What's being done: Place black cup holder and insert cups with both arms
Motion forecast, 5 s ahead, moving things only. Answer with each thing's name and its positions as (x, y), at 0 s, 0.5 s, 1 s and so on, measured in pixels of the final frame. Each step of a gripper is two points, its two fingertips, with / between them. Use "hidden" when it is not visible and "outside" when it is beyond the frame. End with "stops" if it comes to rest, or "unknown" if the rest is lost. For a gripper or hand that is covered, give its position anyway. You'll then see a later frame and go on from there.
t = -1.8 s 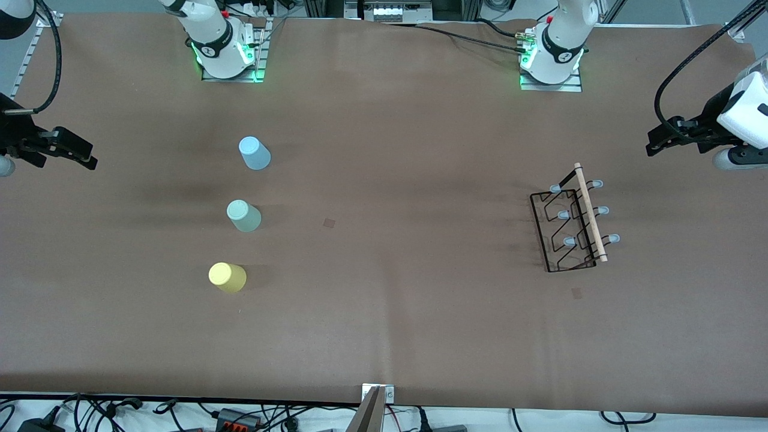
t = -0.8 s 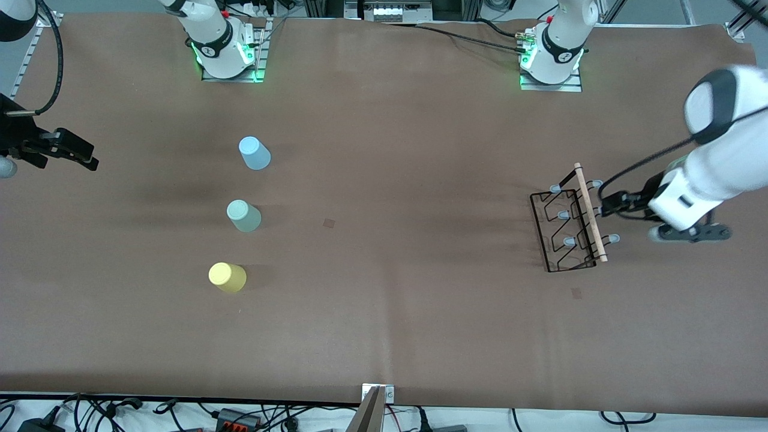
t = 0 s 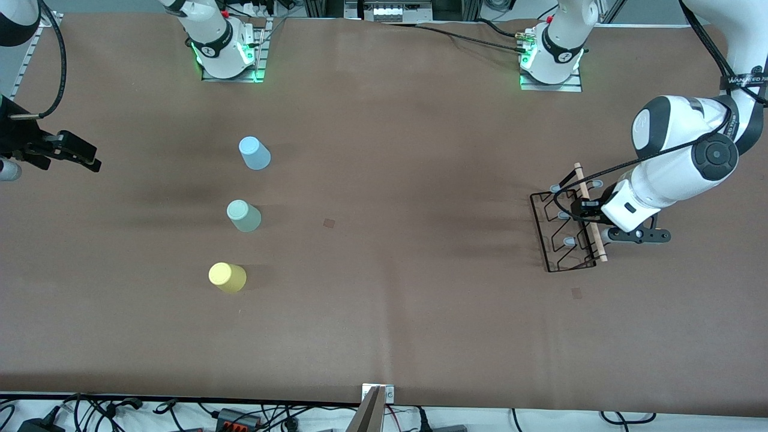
black wire cup holder with wooden handle: (572, 223) (572, 223) (565, 222) (502, 220) (439, 217) (380, 215) (374, 220) stops
pale green cup: (244, 216) (244, 216) (244, 216) (244, 216) (244, 216) (244, 216) (244, 216) (244, 217) (244, 218) (245, 219) (262, 214)
robot's left gripper: (574, 218)/(599, 219) (573, 212)/(591, 213) (578, 210)/(584, 210) (530, 189)/(537, 189) (433, 171)/(439, 171) (372, 192)/(378, 192) (363, 202)/(369, 202) (358, 206)/(374, 205) (446, 214)/(467, 212) (566, 210)/(611, 208) (670, 157)/(721, 157)
robot's right gripper: (50, 166)/(97, 168) (50, 166)/(96, 168) (50, 166)/(96, 168) (50, 166)/(97, 168) (60, 174)/(106, 176) (149, 205)/(188, 204) (194, 203)/(228, 202) (213, 210)/(245, 212) (219, 207)/(250, 211) (228, 210)/(251, 213) (234, 209)/(259, 209)

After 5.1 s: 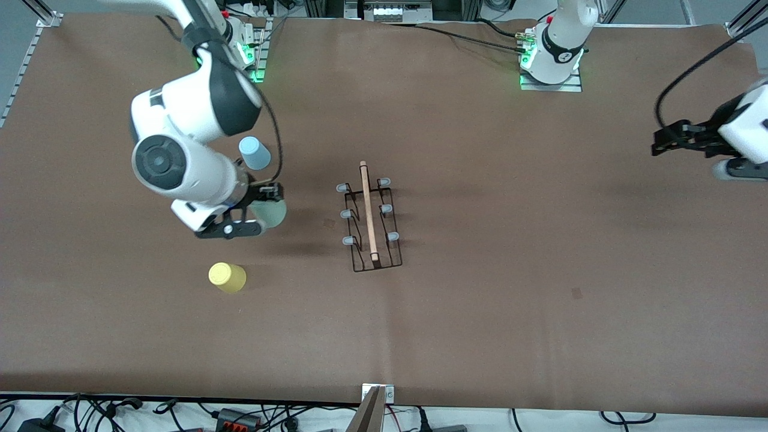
pale green cup: (269, 211) (323, 187) (336, 185) (346, 187) (348, 194) stops
robot's left gripper: (652, 153)/(701, 155) (634, 156)/(681, 158) (647, 160)/(694, 161) stops
robot's right gripper: (249, 199)/(275, 198) (302, 175)/(328, 172) (315, 173)/(340, 171) (326, 176)/(350, 173) (325, 182)/(356, 180) (283, 203)/(320, 209) (201, 259)/(236, 271) (190, 267)/(224, 273) (196, 272)/(228, 278) (206, 273)/(236, 279) (212, 274)/(235, 276)

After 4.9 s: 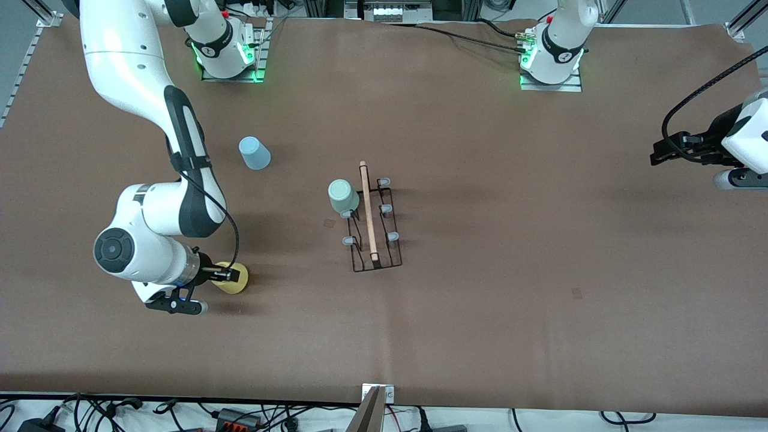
yellow cup: (230, 277) (275, 257) (319, 242) (337, 240) (345, 242) (351, 243) stops
robot's right gripper: (211, 274)/(234, 277) (253, 256)/(279, 254) (301, 237)/(327, 231) (320, 237)/(345, 231) (326, 241)/(351, 235) (335, 240)/(360, 234) (315, 240)/(351, 233) (215, 232)/(258, 233) (153, 236)/(199, 239) (61, 227)/(109, 233) (28, 190)/(77, 194)

